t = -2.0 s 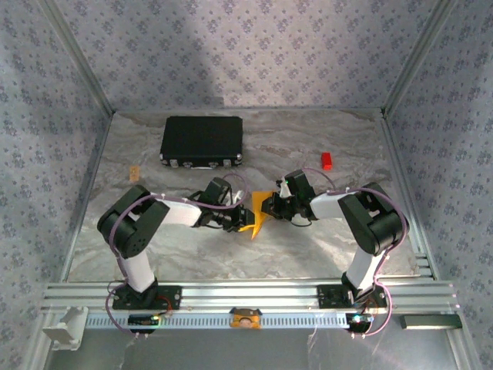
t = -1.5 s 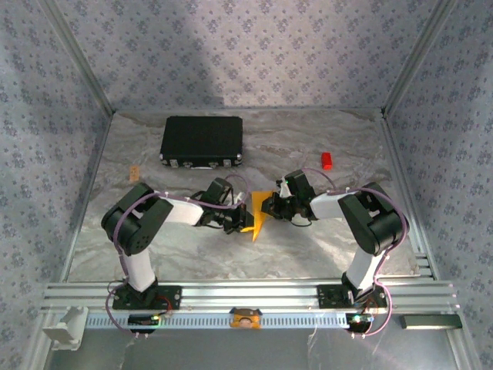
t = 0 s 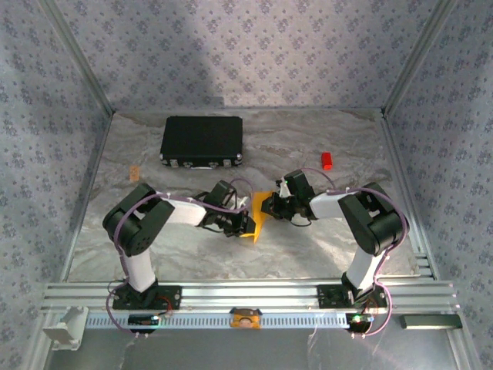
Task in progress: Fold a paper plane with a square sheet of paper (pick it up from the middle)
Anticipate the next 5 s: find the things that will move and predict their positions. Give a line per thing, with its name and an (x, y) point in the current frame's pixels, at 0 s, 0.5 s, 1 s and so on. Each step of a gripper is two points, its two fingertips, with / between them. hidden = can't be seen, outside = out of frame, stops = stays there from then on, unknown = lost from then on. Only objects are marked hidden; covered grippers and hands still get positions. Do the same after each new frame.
robot's left gripper: (255, 235)/(256, 234) (255, 238)/(255, 238) (254, 240)/(254, 240) (250, 246)/(254, 245) (253, 220)/(255, 219) (265, 225)/(266, 224) (264, 228)/(265, 228) (260, 234)/(262, 234) (254, 243)/(255, 243) (241, 228)/(243, 228) (254, 218)/(255, 218)

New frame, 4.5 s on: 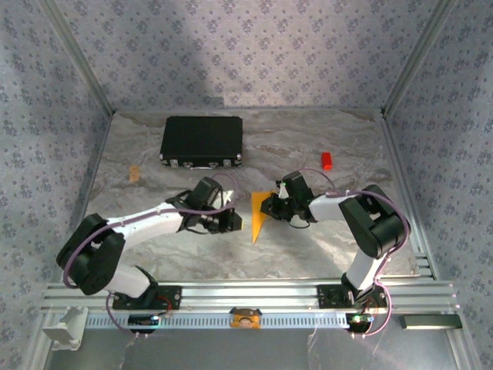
robot's left gripper: (241, 229)/(243, 229) (254, 218)/(255, 218) (258, 223)/(258, 223) (257, 226)/(257, 226) (257, 226)/(257, 226) (257, 226)/(257, 226) (257, 226)/(257, 226) (257, 226)/(257, 226) (255, 227)/(255, 227) (255, 237)/(255, 237) (253, 240)/(253, 240)
robot's right gripper: (260, 211)/(262, 212) (261, 211)/(263, 212) (261, 211)/(263, 212) (268, 208)/(269, 208) (266, 211)/(267, 211) (274, 202)/(275, 202) (282, 194)/(283, 195) (269, 206)/(269, 206) (266, 214)/(266, 215) stops

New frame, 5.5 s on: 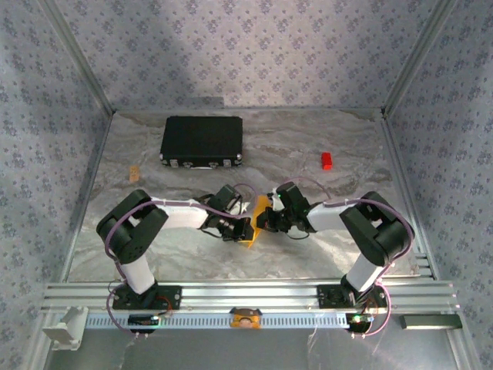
robot's left gripper: (253, 240)/(253, 240) (253, 240)/(253, 240) (253, 240)/(253, 240) (253, 240)/(253, 240) (253, 240)/(253, 240) (250, 233)/(255, 232) (242, 220)/(248, 218) (248, 225)/(252, 224) (250, 226)/(255, 225) (255, 226)/(259, 226) (258, 227)/(260, 226)
robot's right gripper: (256, 225)/(257, 225) (256, 224)/(256, 225) (259, 225)/(260, 226) (269, 208)/(270, 208) (281, 195)/(282, 196) (276, 213)/(279, 214) (272, 218)/(277, 221) (271, 220)/(275, 222) stops

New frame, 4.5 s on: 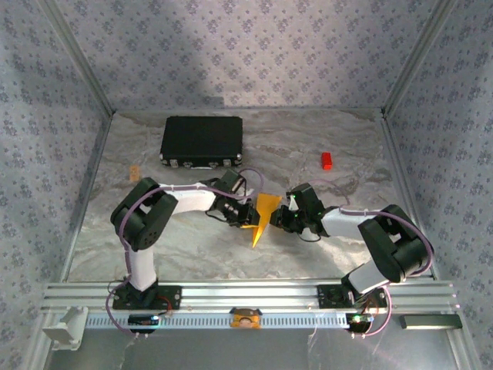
orange folded paper: (265, 214) (265, 214) (255, 213) (237, 211) (236, 212) (237, 212) (239, 212) stops
robot's left gripper: (255, 226)/(259, 226) (258, 227)/(260, 226) (253, 221)/(253, 221) (232, 217)/(232, 217) (231, 220)/(232, 220) (232, 221)/(235, 221) (233, 222)/(237, 222) (234, 221)/(241, 222) (233, 220)/(243, 221) (232, 220)/(243, 219) (232, 213)/(245, 213)
robot's right gripper: (269, 222)/(273, 223) (269, 222)/(273, 223) (271, 219)/(275, 221) (273, 220)/(277, 222) (272, 221)/(277, 223) (270, 222)/(275, 224) (269, 222)/(274, 224) (271, 219)/(276, 221) (278, 215)/(284, 217) (279, 214)/(284, 216) (282, 211)/(290, 214)

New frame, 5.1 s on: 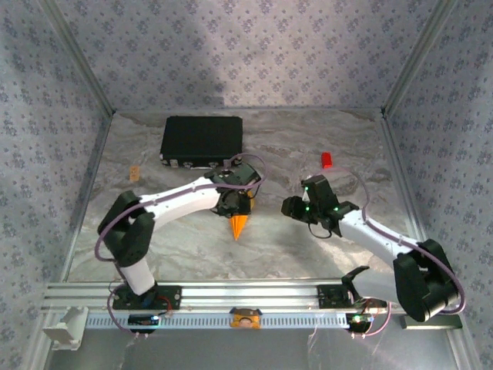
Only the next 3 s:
robot's left gripper: (230, 211)/(243, 210) (161, 194)/(185, 185) (125, 189)/(151, 181) (136, 182)/(160, 178) (139, 181)/(165, 178) stops
robot's right gripper: (284, 208)/(293, 211) (319, 179)/(340, 182) (331, 181)/(352, 182) (328, 178)/(348, 177) (330, 175)/(356, 176) stops

